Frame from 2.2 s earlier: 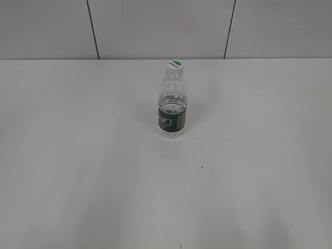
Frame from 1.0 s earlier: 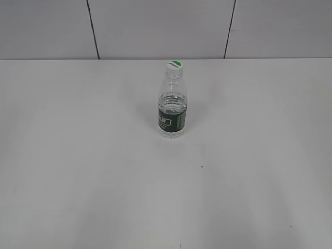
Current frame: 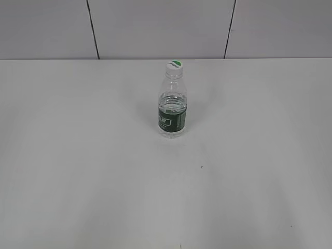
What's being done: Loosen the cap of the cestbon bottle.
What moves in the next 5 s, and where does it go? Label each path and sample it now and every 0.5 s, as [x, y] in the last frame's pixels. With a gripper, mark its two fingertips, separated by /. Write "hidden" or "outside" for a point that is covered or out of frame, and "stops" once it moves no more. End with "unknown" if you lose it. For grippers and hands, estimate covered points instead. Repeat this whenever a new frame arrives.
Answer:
robot's left gripper: outside outside outside outside outside outside outside outside/[16, 38] [19, 62]/[47, 66] [74, 75]/[95, 83] [109, 93]/[125, 104]

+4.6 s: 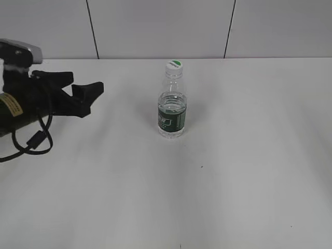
robot's left gripper: [80, 78]/[100, 86] [111, 94]/[126, 105] [141, 95]/[153, 110] [161, 94]/[173, 110] [170, 92]/[183, 109] [170, 100]/[183, 116] [174, 100]/[184, 113] stops
robot's right gripper: outside outside outside outside outside outside outside outside outside [319, 33]/outside [227, 33]/[250, 28]

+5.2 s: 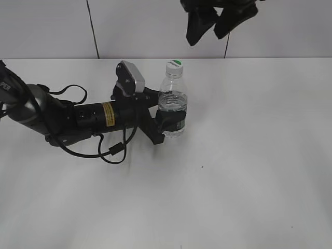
white and green bottle cap: [174, 67] [174, 67] [175, 67] [175, 68] [175, 68] [175, 68] [174, 68] [174, 68] [171, 46] [176, 30] [207, 18]
robot's right gripper: [192, 41]/[214, 34] [172, 58]/[194, 54] [169, 68]/[191, 63] [169, 68]/[188, 64] [166, 76]/[182, 72] [168, 75]/[182, 72] [173, 78]/[179, 69] [178, 78]/[175, 67] [172, 54]/[168, 41] [178, 40]/[176, 27] [213, 24]/[218, 14]

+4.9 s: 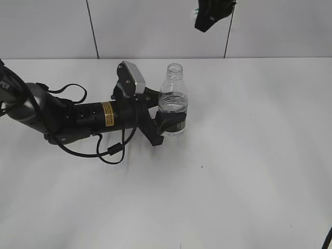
white and green bottle cap: [200, 16] [243, 26] [263, 65] [258, 112] [242, 135] [230, 142] [225, 146] stops
robot's left gripper: [176, 103]/[184, 116] [176, 103]/[184, 116] [176, 103]/[184, 116] [176, 103]/[184, 116] [176, 103]/[184, 116] [176, 103]/[184, 116] [176, 103]/[184, 116] [177, 104]/[186, 118] [172, 112]/[183, 130] [165, 116]/[172, 135] [145, 116]/[150, 134]
robot's right gripper: [205, 26]/[208, 15] [251, 18]/[262, 13] [256, 80]/[267, 76] [248, 122]/[259, 120] [227, 140]/[237, 135] [220, 142]/[229, 136] [219, 152]/[234, 142] [217, 147]/[235, 135] [219, 137]/[238, 125] [222, 133]/[241, 121] [223, 135]/[242, 123]

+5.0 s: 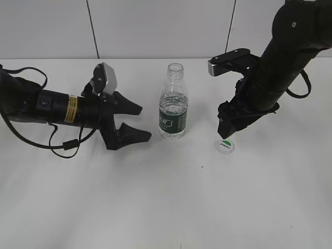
robot's left gripper: [145, 116]/[150, 134] [108, 72]/[122, 89] [43, 47]/[68, 61] [8, 88]/[36, 100] [6, 120]/[36, 128] outside/[23, 124] outside outside outside outside outside
robot's right gripper: [223, 135]/[242, 123] [231, 111]/[249, 95] [240, 66]/[259, 47] [269, 61]/[293, 42] [269, 77]/[296, 62] [300, 65]/[330, 55] outside outside outside outside outside

